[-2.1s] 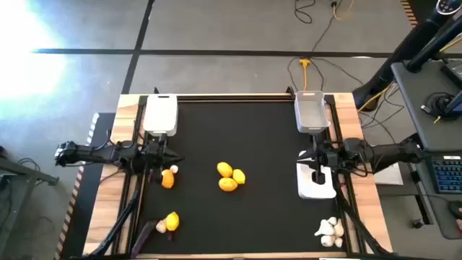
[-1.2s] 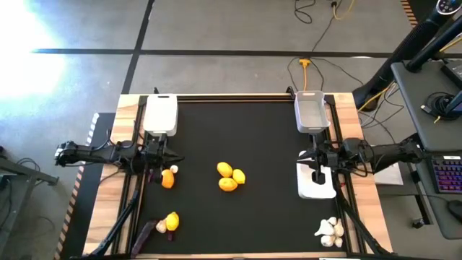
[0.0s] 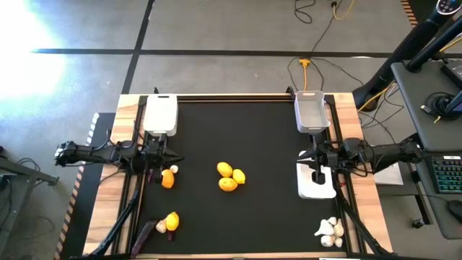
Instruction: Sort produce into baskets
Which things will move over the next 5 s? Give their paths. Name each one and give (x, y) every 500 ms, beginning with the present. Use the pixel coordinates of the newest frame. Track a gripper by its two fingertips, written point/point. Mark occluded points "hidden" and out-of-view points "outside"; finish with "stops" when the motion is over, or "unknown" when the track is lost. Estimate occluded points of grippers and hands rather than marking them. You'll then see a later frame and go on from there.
orange-yellow lemon: (167, 178) (167, 178) (167, 178) (167, 178) (167, 178) (167, 178) (167, 178) (168, 178) (169, 180) (176, 175) (167, 123)
left gripper: (185, 158)/(185, 157) (185, 158)/(185, 157) (175, 156)/(175, 154) (165, 153)/(166, 148) (177, 153)/(181, 144) (170, 168)/(183, 165) (161, 177)/(179, 177) (158, 179)/(177, 178) (161, 179)/(177, 178) (168, 174)/(184, 173) (160, 123)/(175, 125)

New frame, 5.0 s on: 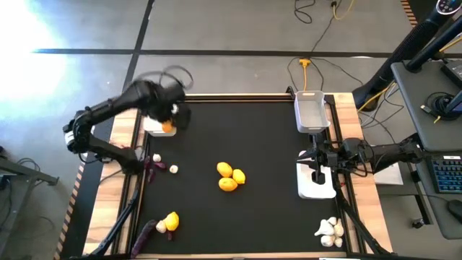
orange-yellow lemon: (167, 123) (160, 100) (164, 104) (166, 108) stops
left gripper: (160, 123)/(175, 125) (153, 99)/(168, 102) (157, 103)/(172, 105) (158, 107)/(174, 109) (157, 108)/(176, 110) (158, 104)/(178, 107) (176, 127)/(189, 120) (201, 159)/(208, 142) (215, 172)/(224, 156) (220, 177)/(228, 162) (220, 177)/(228, 163)
right gripper: (296, 161)/(297, 158) (296, 161)/(297, 158) (296, 161)/(297, 158) (296, 155)/(297, 152) (295, 152)/(296, 150) (295, 152)/(295, 149) (293, 149)/(294, 147) (291, 148)/(291, 147) (283, 159)/(284, 158) (271, 179)/(271, 177) (263, 190)/(264, 187)

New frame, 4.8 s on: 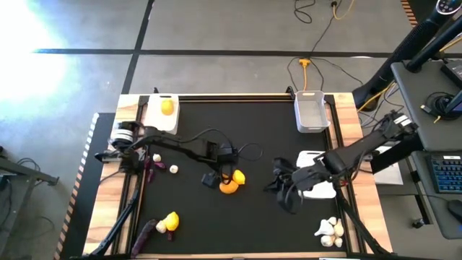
yellow lemon: (224, 170) (223, 169) (190, 126) (177, 114) (171, 112) (169, 117) hidden (168, 118) stops
left gripper: (221, 178)/(228, 163) (219, 176)/(227, 162) (187, 133)/(193, 119) (179, 120)/(176, 107) (175, 117)/(167, 106) (175, 120)/(163, 112) (189, 133)/(180, 120) (206, 177)/(206, 160) (219, 191)/(225, 173) (224, 194)/(232, 178) (226, 194)/(232, 180)
right gripper: (263, 190)/(263, 188) (264, 189)/(265, 187) (258, 176)/(258, 171) (252, 170)/(252, 164) (249, 170)/(250, 163) (250, 172)/(250, 164) (248, 169)/(250, 158) (255, 176)/(258, 165) (259, 197)/(263, 184) (262, 208)/(265, 195) (268, 205)/(271, 193)

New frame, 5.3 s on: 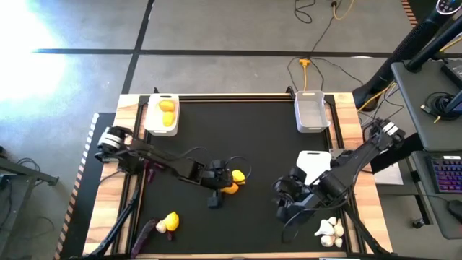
large golden lemon: (229, 187) (199, 172) hidden (164, 116) (158, 120) hidden hidden hidden hidden (159, 125) (159, 125)
left gripper: (226, 194)/(232, 181) (196, 178)/(201, 165) (167, 141)/(167, 128) (167, 123)/(161, 110) (162, 126)/(154, 114) (172, 128)/(165, 117) (183, 130)/(176, 119) (197, 140)/(193, 127) (215, 167)/(216, 151) (229, 186)/(233, 170) (234, 185)/(240, 169)
right gripper: (272, 201)/(275, 189) (277, 196)/(279, 184) (271, 190)/(274, 178) (272, 191)/(274, 179) (272, 193)/(274, 181) (271, 187)/(273, 175) (270, 182)/(271, 170) (269, 177)/(270, 165) stops

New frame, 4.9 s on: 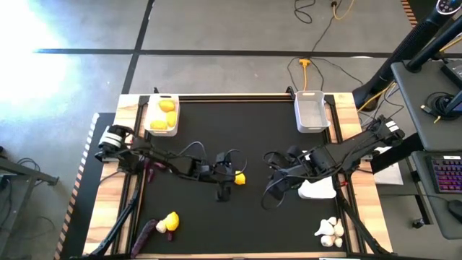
small bright yellow lemon: (238, 177) (239, 176) (240, 176) (236, 173) (206, 145) (176, 117) (167, 113) (162, 115) stops
left gripper: (234, 186)/(240, 169) (235, 184)/(241, 168) (236, 183)/(241, 169) (234, 178)/(237, 166) (206, 151)/(205, 138) (179, 124)/(174, 111) (171, 118)/(163, 108) (168, 119)/(157, 111) (168, 118)/(155, 111) (169, 117)/(156, 109) (171, 116)/(157, 108)
right gripper: (268, 178)/(270, 166) (266, 179)/(268, 167) (264, 175)/(266, 163) (262, 171)/(264, 158) (261, 166)/(262, 153) (259, 161)/(260, 147) (265, 152)/(267, 138) (276, 157)/(279, 144) (280, 160)/(282, 147) stops

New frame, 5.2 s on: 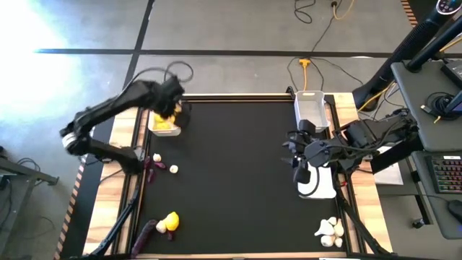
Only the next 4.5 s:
bright yellow lemon: (172, 221) (172, 221) hidden hidden (172, 220) (173, 214) hidden (163, 100) (166, 109) (166, 114)
left gripper: (172, 116)/(157, 108) (171, 189)/(179, 180) (166, 221)/(181, 212) (165, 225)/(180, 217) (166, 224)/(179, 217) (165, 206)/(177, 197) (162, 147)/(165, 134) (167, 112)/(159, 101) (171, 114)/(161, 104) (172, 117)/(161, 108)
right gripper: (281, 158)/(282, 144) (272, 148)/(275, 133) (270, 142)/(273, 128) stops

